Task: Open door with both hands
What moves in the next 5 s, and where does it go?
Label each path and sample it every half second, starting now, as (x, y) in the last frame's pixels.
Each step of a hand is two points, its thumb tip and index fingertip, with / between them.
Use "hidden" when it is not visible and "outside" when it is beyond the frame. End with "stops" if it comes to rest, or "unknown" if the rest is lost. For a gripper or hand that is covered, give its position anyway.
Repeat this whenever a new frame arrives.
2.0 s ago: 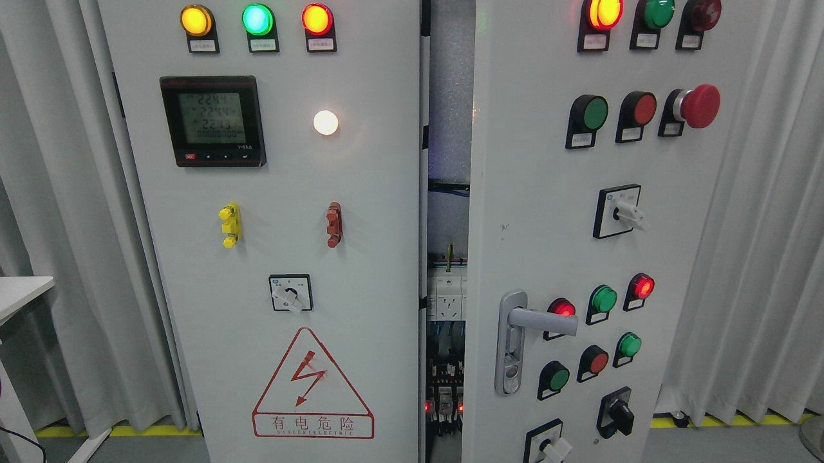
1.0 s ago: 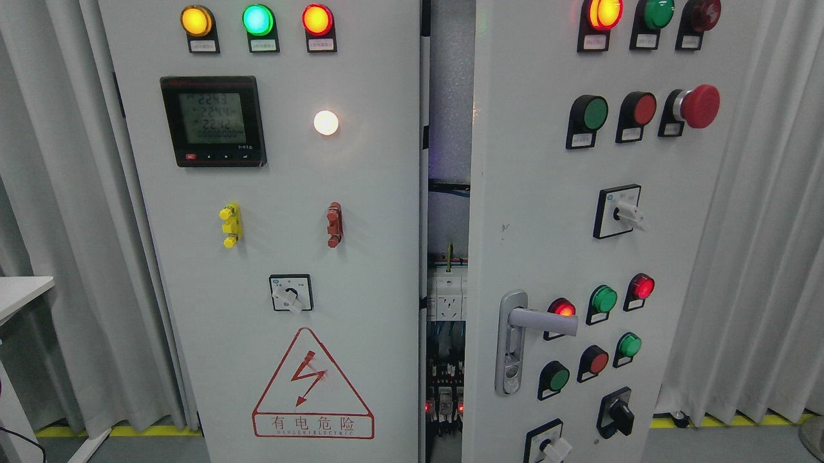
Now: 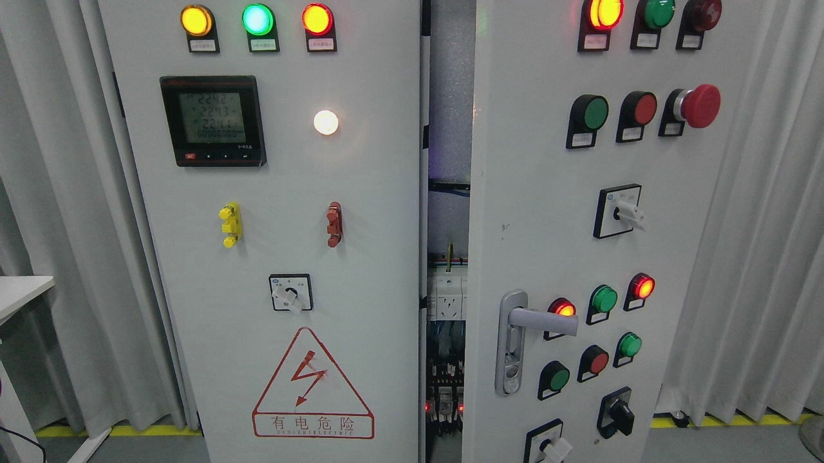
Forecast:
grey cabinet door with handle and buttons: (588, 224) (588, 224) (588, 224) (588, 224) (588, 224) (588, 224) (588, 224) (588, 224) (593, 224) (604, 224) (632, 226)
left robot hand: outside outside (227, 374)/(319, 387) (232, 254)/(331, 271) (267, 179)/(364, 201) (316, 132)/(413, 155) (375, 119)/(466, 147) (412, 125)/(494, 158) (440, 126)/(518, 165) (467, 115)/(545, 158) (513, 110)/(596, 158)

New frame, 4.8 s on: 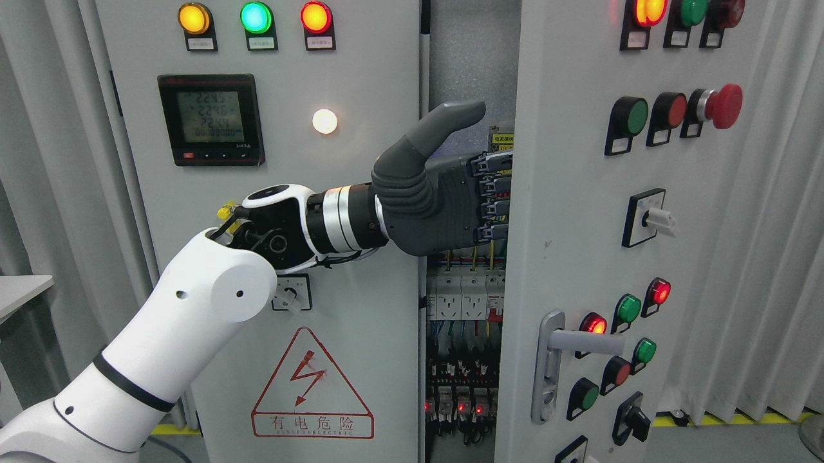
grey cabinet door with handle and buttons: (610, 224) (667, 230) (723, 237) (756, 255) stops
left robot hand: (483, 108)/(561, 154) (559, 112)/(651, 164) (636, 117)/(740, 175) (721, 122)/(823, 189) (754, 129)/(823, 197) (788, 136)/(823, 205) (797, 142)/(823, 209) (727, 184)/(790, 241) (653, 225)/(754, 274) outside outside

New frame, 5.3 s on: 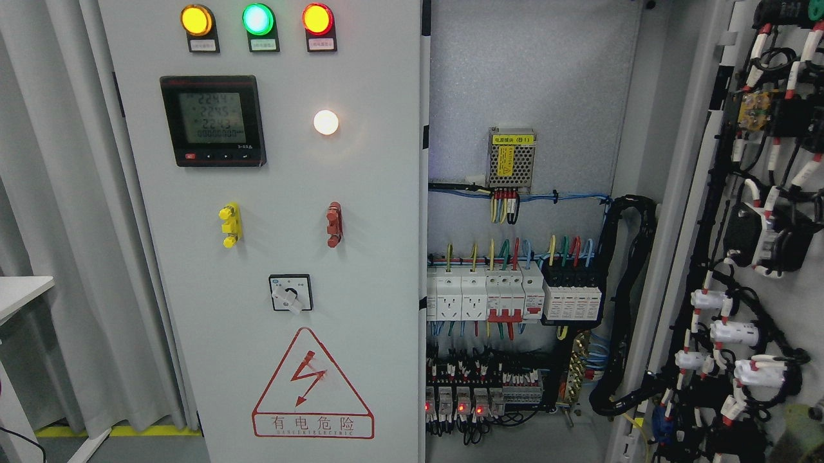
right robot hand: outside outside outside outside outside (511, 373)/(462, 307) (496, 308)/(465, 254) (495, 255)/(463, 214) (484, 217)/(450, 193) (468, 193)/(435, 176) (455, 184)/(422, 171)

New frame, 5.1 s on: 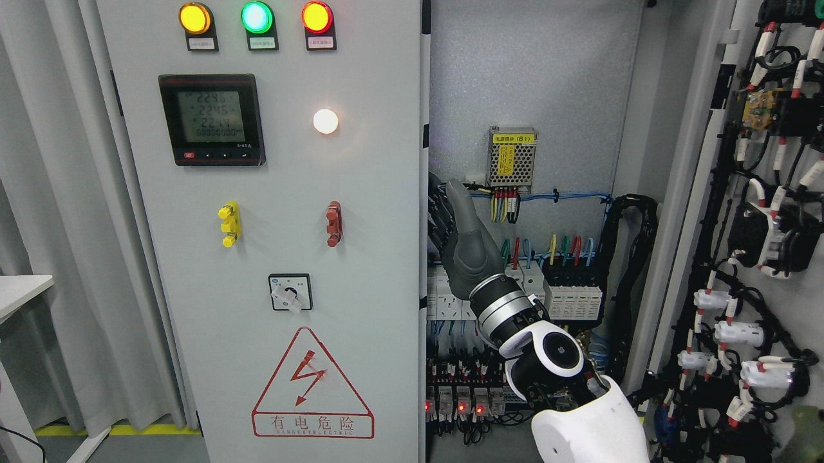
grey cabinet door with meter and warning sign: (287, 221) (287, 221) (287, 221) (287, 221) (286, 221) (286, 221) (284, 222) (282, 223) (235, 225) (173, 226) (117, 229)
right robot hand: (452, 183)/(420, 171) (446, 184)/(412, 174) (443, 185)/(407, 176) (447, 189)/(408, 180) (451, 194)/(409, 183) (456, 198)/(411, 186) (457, 200)/(411, 187) (458, 202)/(411, 188) (456, 213)/(398, 195) (444, 234)/(377, 213) (398, 268)/(324, 247)

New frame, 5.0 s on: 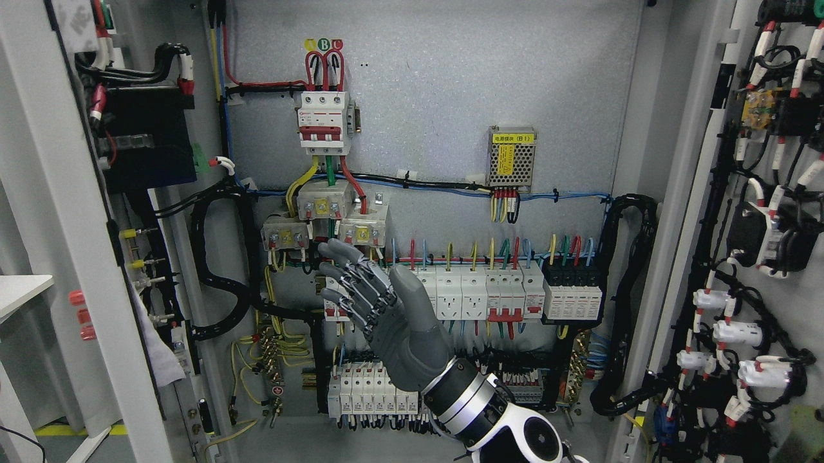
grey cabinet door with meter and warning sign: (116, 229) (106, 230) (107, 230) (107, 230) (101, 233) (85, 239) (77, 249) (73, 255) stops
right robot hand: (398, 269)/(323, 247) (350, 319)/(256, 294) (312, 351)/(208, 332) (280, 379)/(178, 363) (238, 404)/(141, 392) (204, 422)/(107, 409) (182, 428)/(89, 417) (155, 438)/(65, 433) (142, 439)/(53, 436) (127, 440)/(40, 441) (112, 442)/(25, 450)

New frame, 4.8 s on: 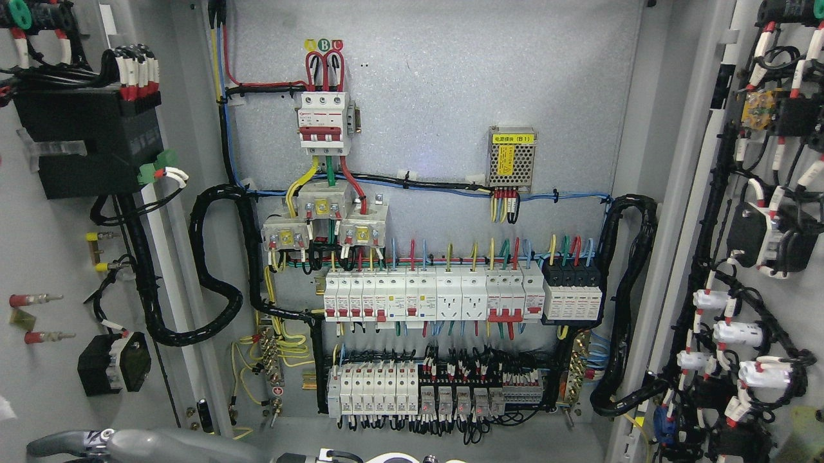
right robot hand: (116, 440)/(28, 448) (106, 445)/(21, 454) (95, 448)/(14, 455) (102, 449)/(14, 455) (153, 435)/(49, 436) (243, 451)/(142, 436) (358, 460)/(279, 451) outside outside outside outside

